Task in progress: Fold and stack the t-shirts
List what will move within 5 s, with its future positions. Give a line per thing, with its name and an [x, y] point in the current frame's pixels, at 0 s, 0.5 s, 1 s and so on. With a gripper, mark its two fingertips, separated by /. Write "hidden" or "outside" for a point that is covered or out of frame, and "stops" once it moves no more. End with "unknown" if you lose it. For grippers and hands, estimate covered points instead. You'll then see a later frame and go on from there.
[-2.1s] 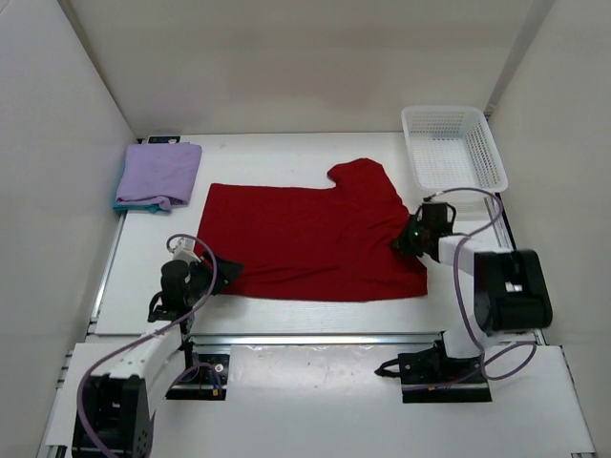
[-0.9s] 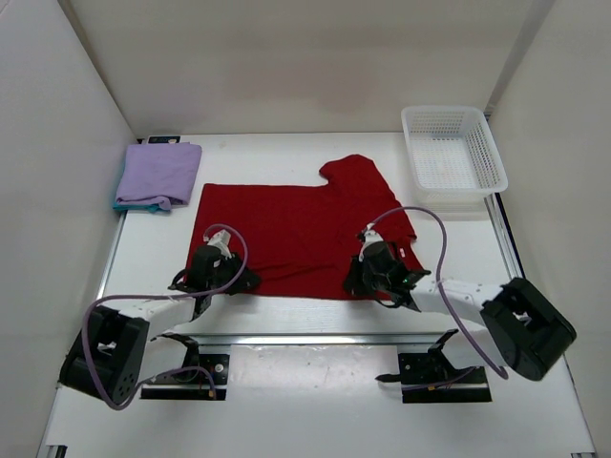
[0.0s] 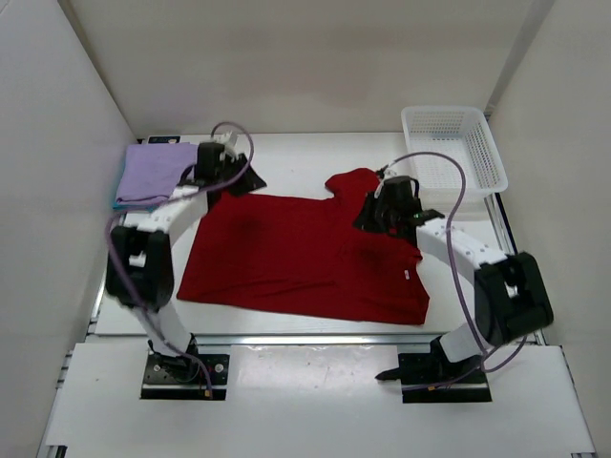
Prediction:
red t-shirt: [309, 254] [309, 254] [309, 254] [309, 254] [309, 254] [309, 254] [309, 254] [309, 253] [306, 257] [305, 266] [305, 271]
robot's left gripper: [259, 186]/[264, 185] [217, 192]/[221, 191] [203, 189]/[216, 185] [215, 190]/[220, 189] [214, 195]/[214, 195] [214, 196]/[214, 196] [215, 196]/[215, 196] [214, 197]/[214, 197] [208, 194]/[208, 194] [195, 208]/[195, 208] [195, 215]/[195, 215]
robot's right gripper: [353, 224]/[356, 225] [351, 214]/[353, 214] [343, 215]/[345, 215] [346, 207]/[348, 208] [367, 171]/[377, 173] [366, 168]/[380, 168] [367, 172]/[370, 172] [369, 151]/[372, 151] [384, 211]/[387, 212] [399, 216]/[401, 217] [399, 256]/[401, 257]

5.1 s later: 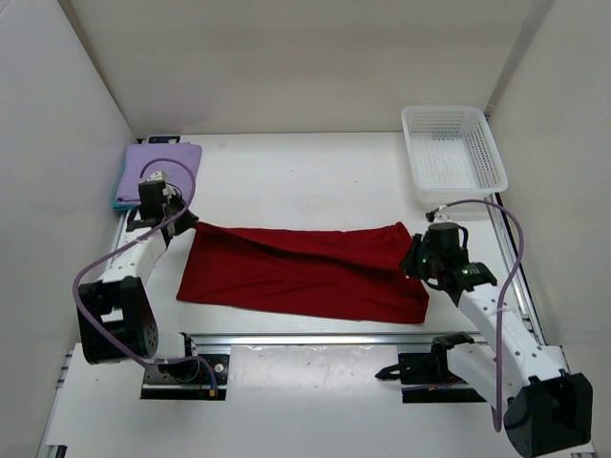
robot's left gripper: [196, 218]/[196, 218] [184, 237]/[191, 230] [267, 238]/[273, 237] [278, 268]/[283, 267] [276, 264]/[281, 263] [275, 264]/[280, 263] [281, 269]/[286, 268] [284, 269]/[289, 268] [297, 270]/[302, 270] [349, 287]/[354, 288] [340, 297]/[344, 298]
robot's right gripper: [401, 264]/[403, 265] [397, 274]/[405, 276] [357, 253]/[371, 253] [353, 251]/[358, 251] [347, 272]/[349, 272] [344, 280]/[349, 279] [375, 270]/[378, 270] [366, 308]/[368, 308] [380, 297]/[383, 297] [400, 249]/[405, 252] [401, 245]/[403, 246]

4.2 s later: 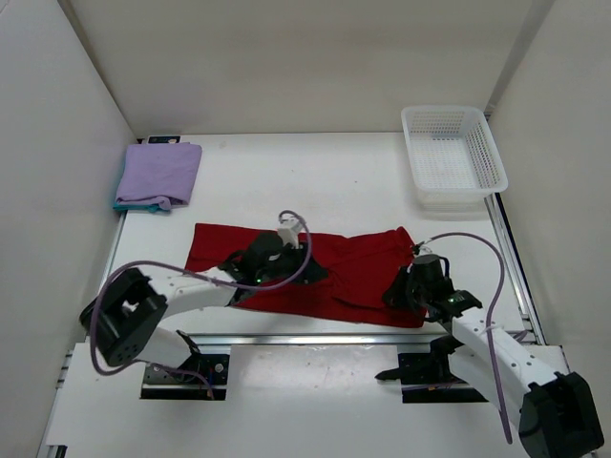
red t-shirt: [305, 276] [307, 277] [309, 277] [306, 267] [295, 242] [285, 232] [284, 232] [281, 222] [279, 216] [280, 216] [301, 221]
robot's left gripper: [323, 273]/[328, 274] [346, 292]/[350, 293] [338, 297]/[343, 298] [323, 271]/[329, 272] [288, 268]/[294, 268] [269, 279]/[275, 278] [278, 278]/[284, 277] [280, 269]/[286, 269] [265, 258]/[272, 256] [253, 258]/[261, 257] [263, 268]/[271, 267]
robot's right gripper: [383, 296]/[385, 296] [397, 243]/[405, 248] [407, 245]/[410, 246] [380, 251]/[382, 252] [338, 194]/[340, 195] [305, 176]/[308, 175] [364, 259]/[367, 259] [343, 193]/[345, 194] [305, 243]/[314, 242] [266, 276]/[273, 276] [324, 273]/[326, 273]

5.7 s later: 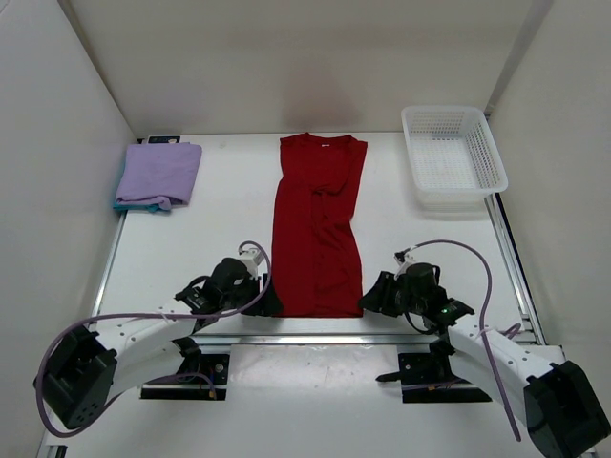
red t-shirt: [318, 226] [318, 226] [317, 234] [319, 224] [321, 211] [320, 210] [320, 209] [320, 209] [320, 210] [318, 222] [314, 254]
robot's left gripper: [265, 305]/[283, 307] [275, 306]/[286, 307] [275, 320]/[275, 320] [271, 299]/[271, 299] [283, 212]/[283, 212] [278, 208]/[285, 205] [289, 256]/[294, 254] [274, 252]/[283, 250] [264, 267]/[275, 264] [274, 264]/[274, 264] [269, 312]/[269, 312]
robot's right gripper: [358, 303]/[367, 306] [356, 309]/[363, 311] [353, 326]/[355, 326] [358, 289]/[361, 290] [367, 222]/[369, 223] [359, 206]/[368, 210] [328, 235]/[330, 235] [345, 266]/[352, 267] [356, 269]/[367, 272] [354, 268]/[356, 269] [350, 320]/[352, 320]

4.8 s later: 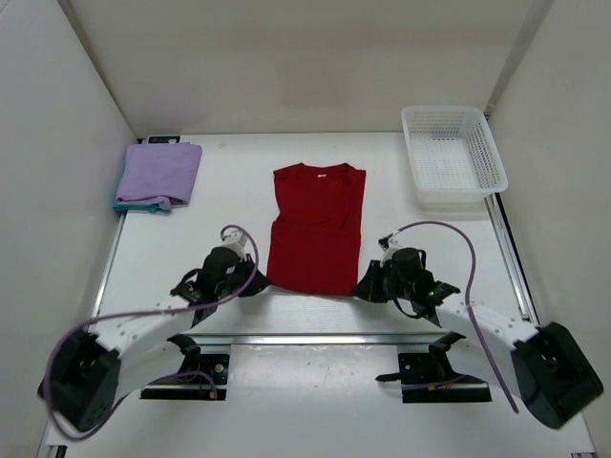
red t-shirt: [317, 230] [314, 240] [315, 225] [314, 214] [313, 213] [312, 226] [312, 227] [313, 227] [314, 227] [305, 206] [277, 168]
robot's left gripper: [270, 282]/[270, 282] [263, 278]/[263, 278] [271, 203]/[271, 203] [266, 182]/[272, 178] [289, 213]/[292, 212] [283, 256]/[286, 254] [277, 211]/[280, 209] [256, 226]/[269, 215] [255, 238]/[275, 228] [299, 219]/[300, 219] [223, 137]/[224, 136]
robot's right gripper: [351, 292]/[353, 292] [352, 273]/[354, 273] [357, 192]/[359, 192] [358, 175]/[366, 179] [340, 209]/[341, 209] [345, 232]/[348, 233] [335, 200]/[336, 200] [338, 202]/[341, 204] [333, 194]/[341, 196] [347, 224]/[355, 226] [348, 255]/[356, 258]

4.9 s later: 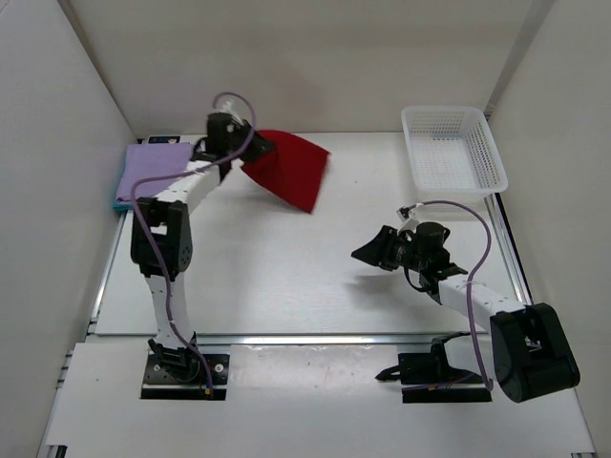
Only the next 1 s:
red t-shirt: [288, 168] [237, 170] [185, 171]
robot's left gripper: [271, 147]/[271, 147] [152, 216]/[155, 192] [200, 205]/[212, 186]
robot's right gripper: [352, 253]/[360, 256] [331, 267]/[339, 268] [324, 276]/[345, 275]

